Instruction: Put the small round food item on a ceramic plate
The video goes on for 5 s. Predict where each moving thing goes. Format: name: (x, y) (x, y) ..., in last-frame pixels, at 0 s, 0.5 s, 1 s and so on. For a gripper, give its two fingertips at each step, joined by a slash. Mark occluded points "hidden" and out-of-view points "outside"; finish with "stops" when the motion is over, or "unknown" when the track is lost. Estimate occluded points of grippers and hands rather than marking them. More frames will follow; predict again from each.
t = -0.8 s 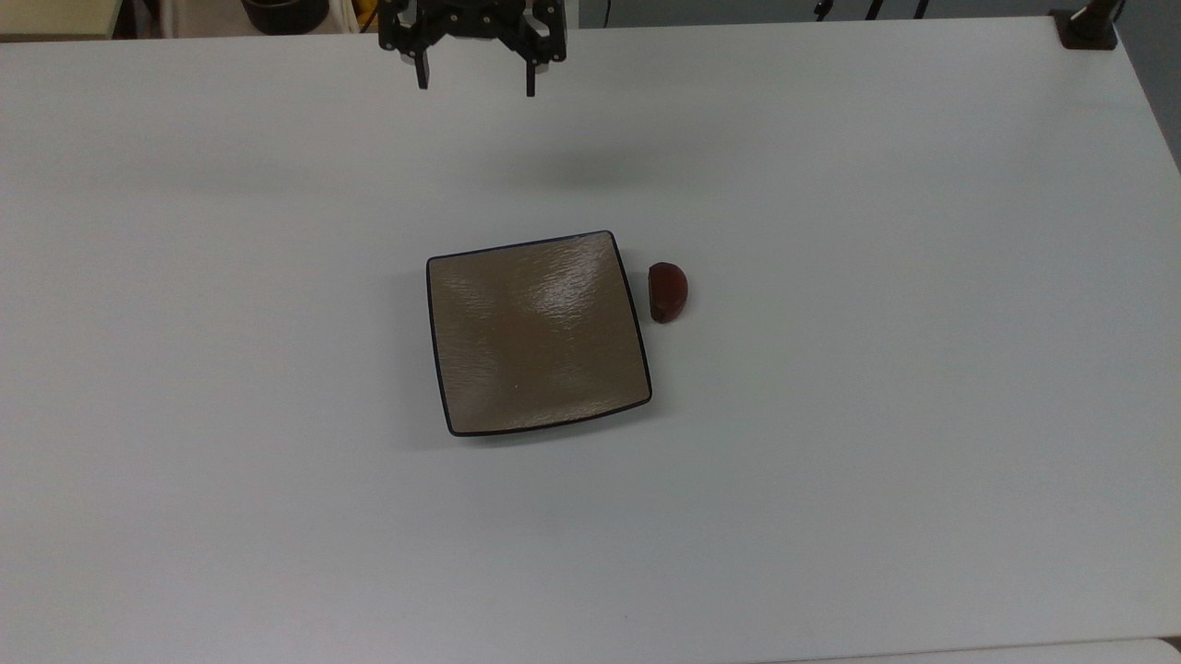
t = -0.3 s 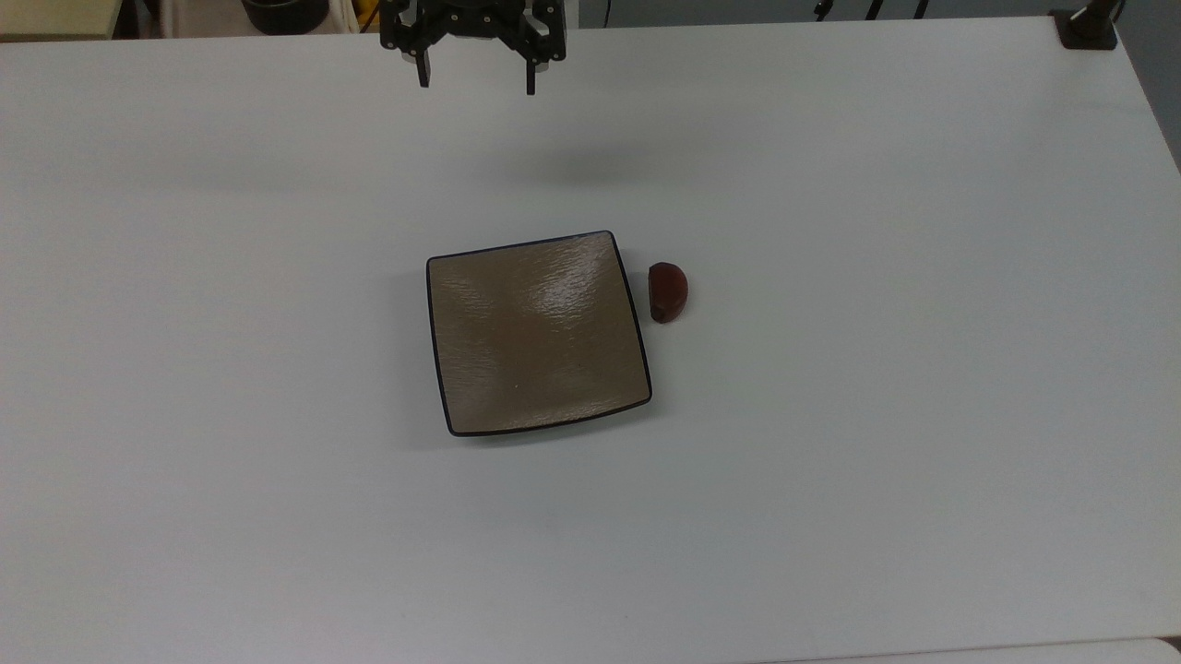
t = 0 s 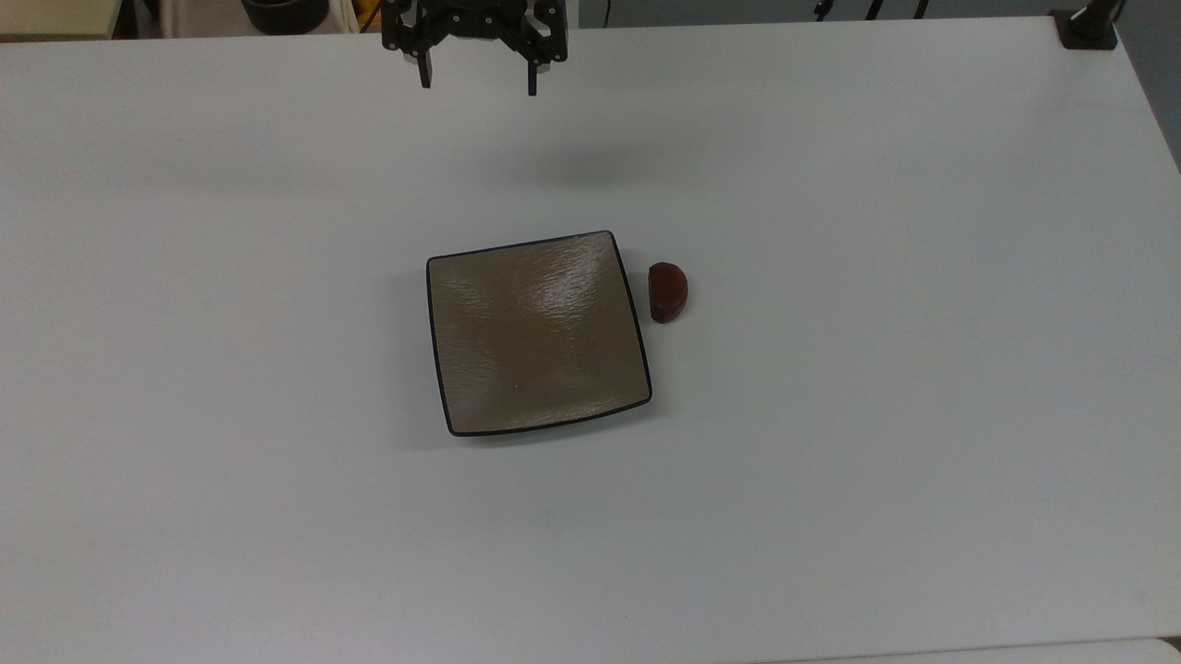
gripper: (437, 88)/(530, 95) (474, 94)/(568, 98) (583, 137)/(676, 140) (631, 195)/(718, 195) (634, 230)/(714, 229) (636, 254)/(713, 253) (644, 261)/(721, 258) (644, 273)/(720, 269) (642, 277)/(717, 273) (650, 276)/(724, 271) (658, 275)/(730, 269)

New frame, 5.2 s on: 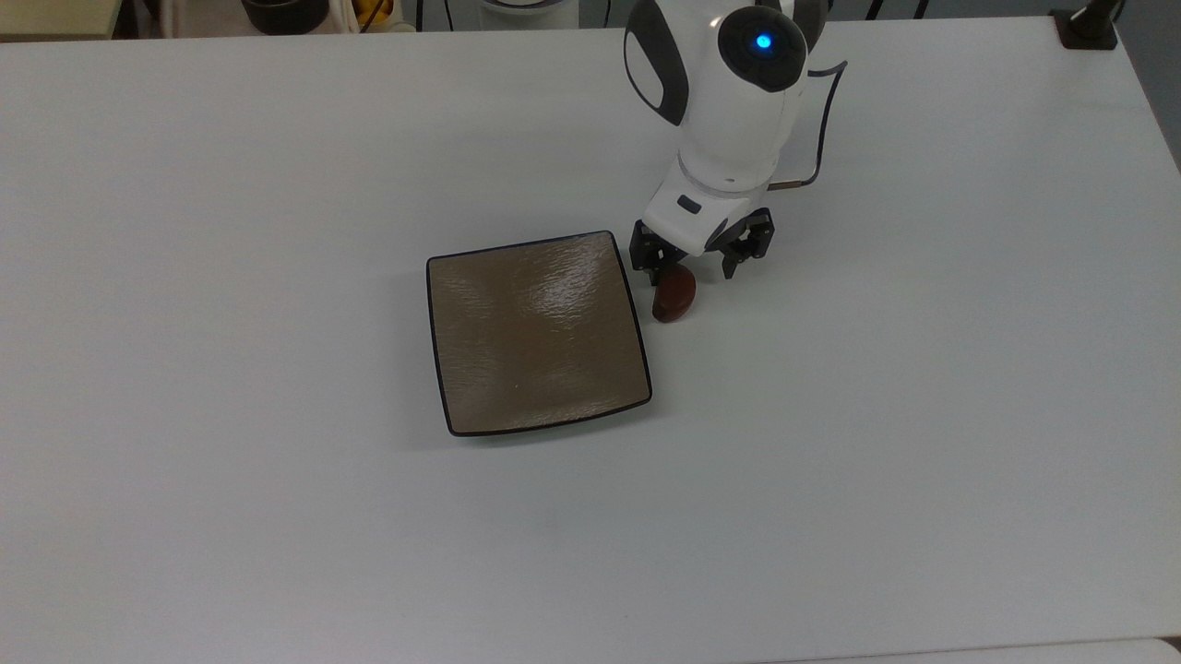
small reddish-brown food item: (674, 293) (694, 299) (694, 301) (701, 304) (671, 299) (562, 287) (492, 305) stops
gripper: (659, 281)/(727, 275) (678, 290)/(712, 286) (689, 290)/(702, 289) (698, 295)/(708, 295) (675, 288)/(686, 289) (566, 274)/(578, 277) (492, 298)/(554, 316) (470, 269)/(553, 293) (464, 152)/(551, 151) (429, 68)/(520, 67) (415, 71)/(506, 71)

